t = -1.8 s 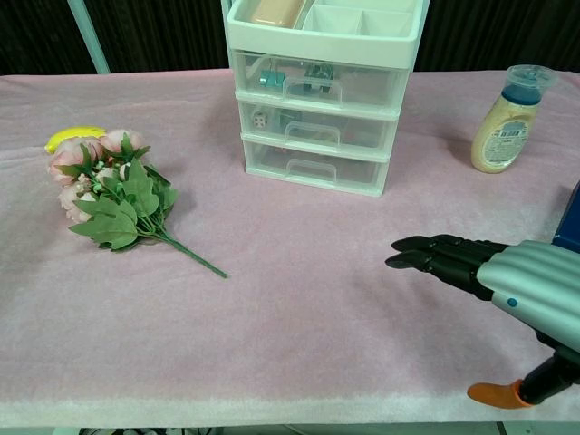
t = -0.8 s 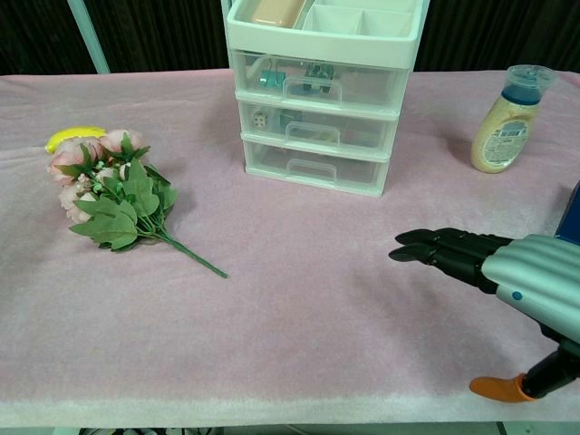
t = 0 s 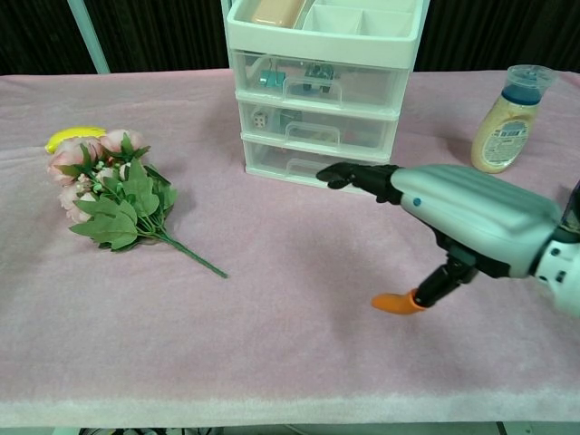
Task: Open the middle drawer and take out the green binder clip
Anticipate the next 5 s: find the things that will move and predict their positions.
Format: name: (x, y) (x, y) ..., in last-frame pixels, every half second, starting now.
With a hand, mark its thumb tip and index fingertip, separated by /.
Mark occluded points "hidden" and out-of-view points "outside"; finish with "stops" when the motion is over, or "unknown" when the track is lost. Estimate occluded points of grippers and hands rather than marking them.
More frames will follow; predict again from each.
clear plastic drawer: (321, 76) (321, 76) (321, 76) (321, 76) (321, 76) (321, 76) (321, 76) (319, 76) (313, 83) (310, 87) (310, 87)
green camouflage toy tank: (318, 76) (318, 76) (318, 76) (318, 76) (318, 76) (318, 76) (318, 76) (316, 76) (310, 84) (306, 92) (305, 93)
five-fingered robot hand: (372, 302)/(317, 176) (275, 191)/(261, 123) (246, 143)/(250, 101) (265, 134)/(275, 95) (281, 128)/(297, 91) (281, 125)/(296, 91) (275, 118)/(290, 92) (265, 113)/(284, 91) (256, 125)/(274, 101) (252, 141)/(267, 108) (254, 136)/(261, 88)

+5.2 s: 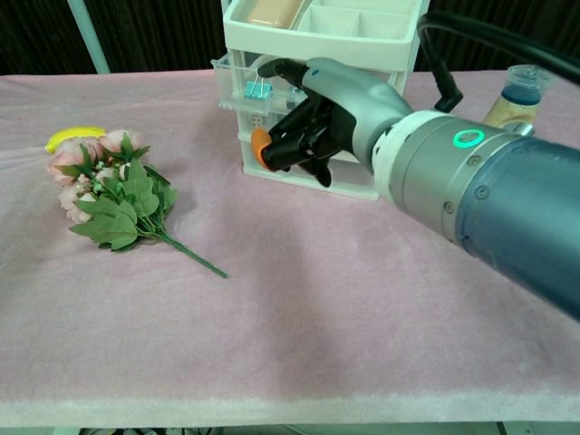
clear plastic drawer: (310, 87) (310, 87) (308, 92) (301, 101) (293, 109) stops
green camouflage toy tank: (305, 93) (305, 93) (304, 97) (294, 111) (284, 121) stops
five-fingered robot hand: (256, 129)/(258, 73) (314, 102)/(310, 48) (322, 106)/(307, 86) (309, 122)/(292, 110) (298, 135)/(279, 120) (274, 141)/(273, 66) (256, 89)/(267, 0) (306, 70)/(258, 0) (338, 77)/(279, 33) (341, 103)/(280, 68) (328, 127)/(268, 95)

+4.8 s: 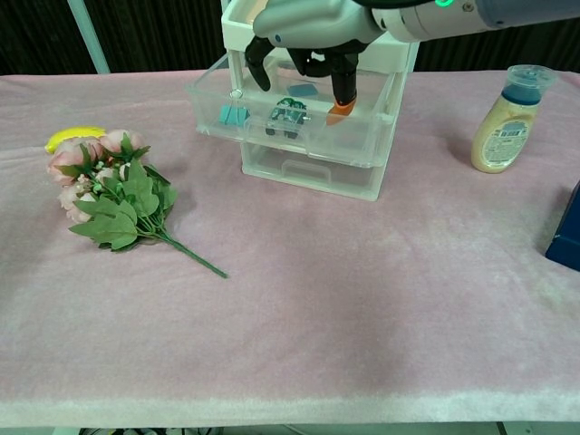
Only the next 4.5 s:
green camouflage toy tank: (287, 118) (286, 119) (292, 127) (292, 121) (295, 89) (401, 0) (566, 36) (541, 147) (514, 241) (488, 260)
five-fingered robot hand: (328, 122)/(267, 90) (328, 133)/(268, 102) (319, 142)/(280, 118) (314, 138)/(280, 114) (319, 108)/(283, 80) (422, 4)/(384, 0) outside outside (542, 259)/(499, 221) (544, 262)/(467, 200)

